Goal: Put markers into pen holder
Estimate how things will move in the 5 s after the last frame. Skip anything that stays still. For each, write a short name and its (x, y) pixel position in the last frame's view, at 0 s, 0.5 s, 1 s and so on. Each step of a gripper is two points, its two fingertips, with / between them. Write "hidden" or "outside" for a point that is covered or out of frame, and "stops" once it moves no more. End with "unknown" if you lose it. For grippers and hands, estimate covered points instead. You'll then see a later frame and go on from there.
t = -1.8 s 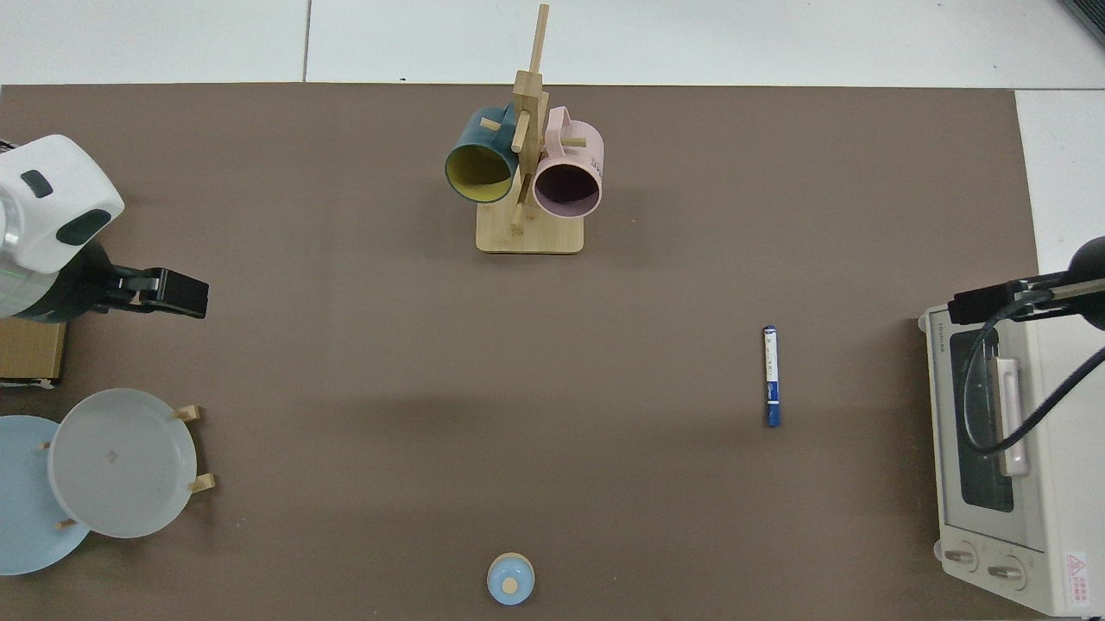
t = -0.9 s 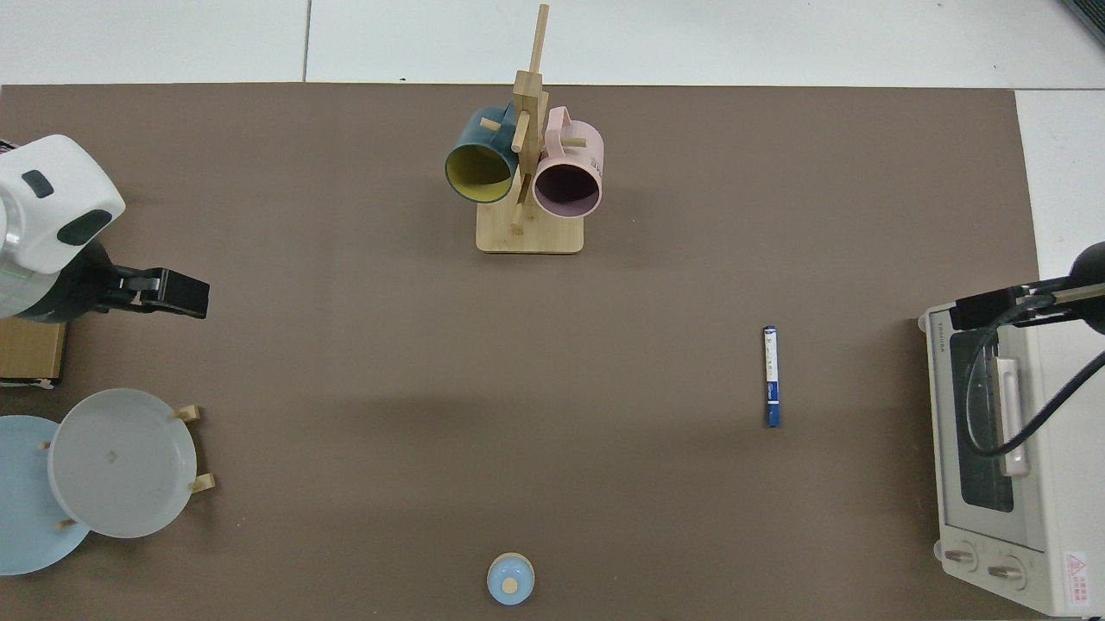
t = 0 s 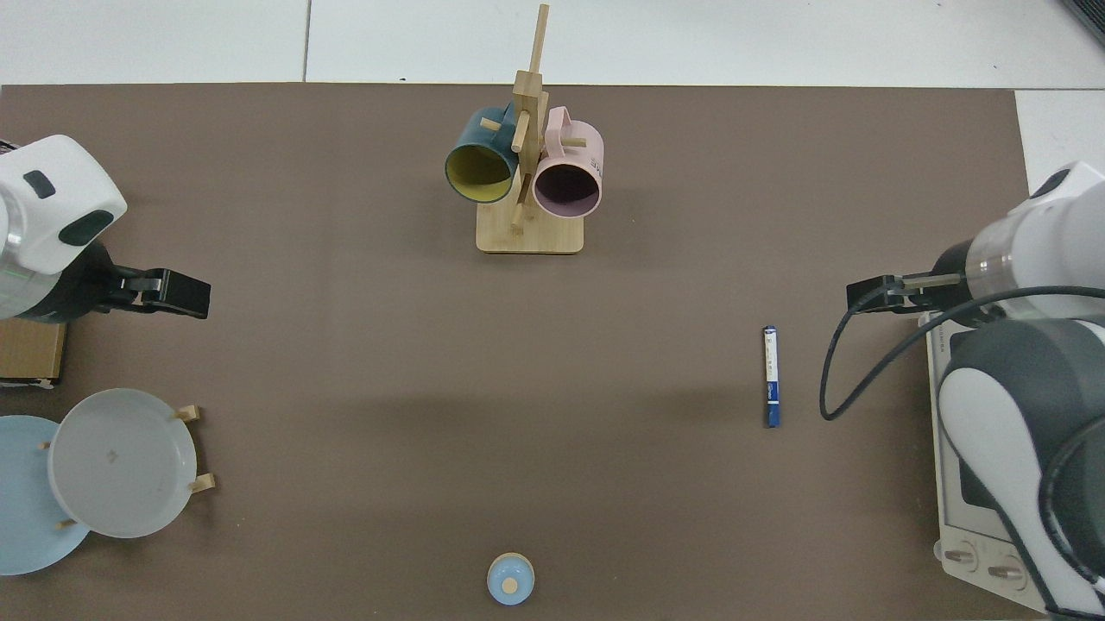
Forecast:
blue and white marker: (772, 376) (772, 376) (772, 376) (772, 376) hidden hidden (751, 373) (689, 356) (588, 354) (503, 347) (471, 324)
robot's left gripper: (202, 308)/(111, 304) (203, 310)/(112, 303) (199, 317)/(112, 295) (191, 318)/(112, 277) (194, 338)/(117, 295) (185, 346)/(124, 285) (189, 338)/(145, 262) (191, 335)/(154, 255) (227, 340)/(201, 256) (307, 375)/(299, 291) (360, 407)/(351, 321)
robot's right gripper: (935, 303)/(853, 305) (868, 305)/(796, 304) (828, 331)/(764, 332) (815, 352)/(755, 353) (801, 355)/(753, 353) (779, 351)/(767, 351) (763, 349)/(753, 345) (710, 335)/(701, 328) (614, 338)/(607, 327) (534, 342)/(530, 328) (515, 332)/(514, 318)

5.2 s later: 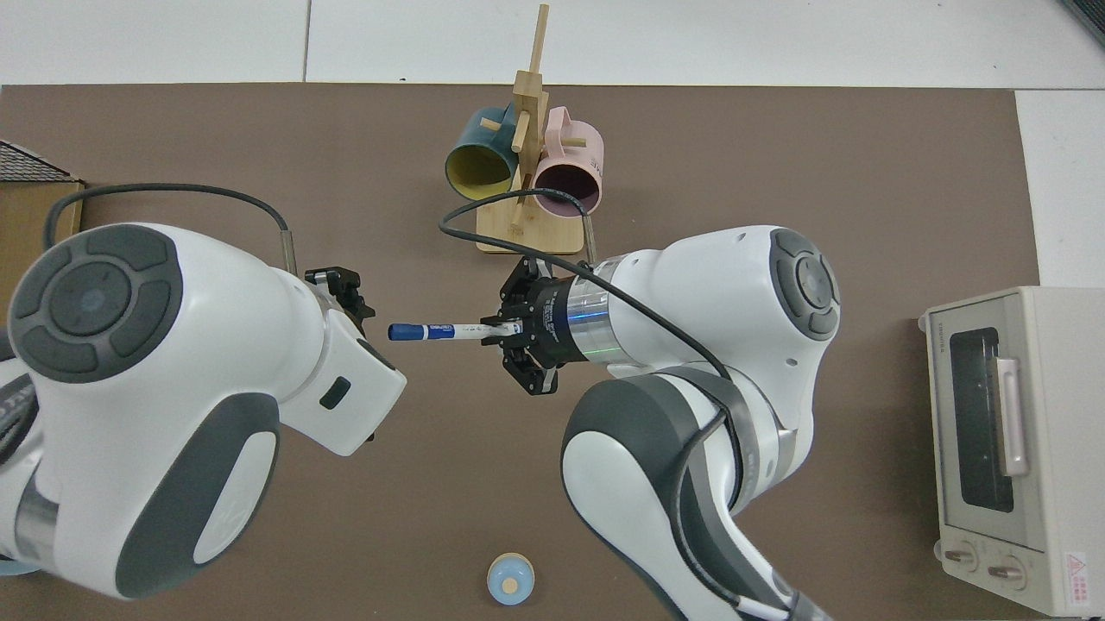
blue and white marker: (444, 331) (439, 344) (449, 349) (435, 354) (343, 346) (199, 327) (47, 316) hidden hidden hidden hidden
robot's left gripper: (375, 405)/(366, 318) (401, 399)/(393, 312) (406, 360)/(404, 342) (404, 361)/(402, 345) (317, 367)/(315, 351) (145, 344)/(141, 328) outside outside outside outside outside
robot's right gripper: (488, 341)/(488, 326) (469, 353)/(469, 338) (464, 358)/(463, 343) (469, 371)/(466, 324) (549, 389)/(513, 310) (757, 354)/(682, 309) (919, 308)/(833, 293) (998, 307)/(910, 308) (1019, 314)/(931, 323) (1020, 319)/(932, 329) (1034, 319)/(944, 328)

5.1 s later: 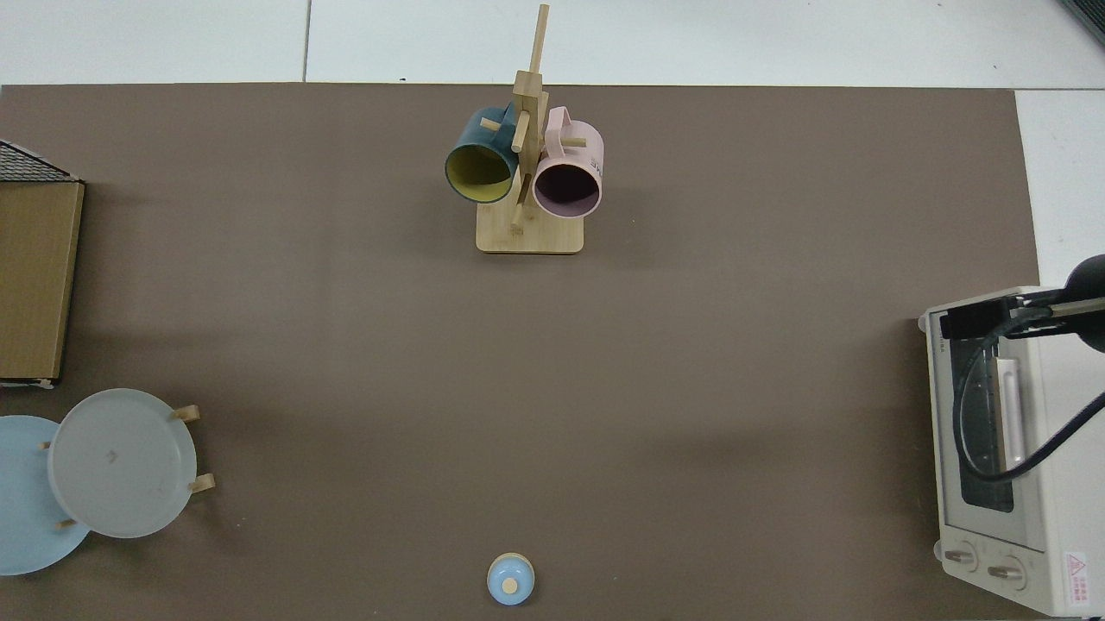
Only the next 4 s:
robot's left gripper: outside outside (45, 285)/(50, 203) (174, 334)/(142, 264) (229, 342)/(163, 300) (190, 290)/(106, 255) (185, 292)/(89, 287) (190, 299)/(93, 298) (200, 295)/(107, 296)
robot's right gripper: (1038, 319)/(948, 328) (1047, 320)/(957, 327) (1078, 324)/(988, 326) (1058, 321)/(968, 327) stops

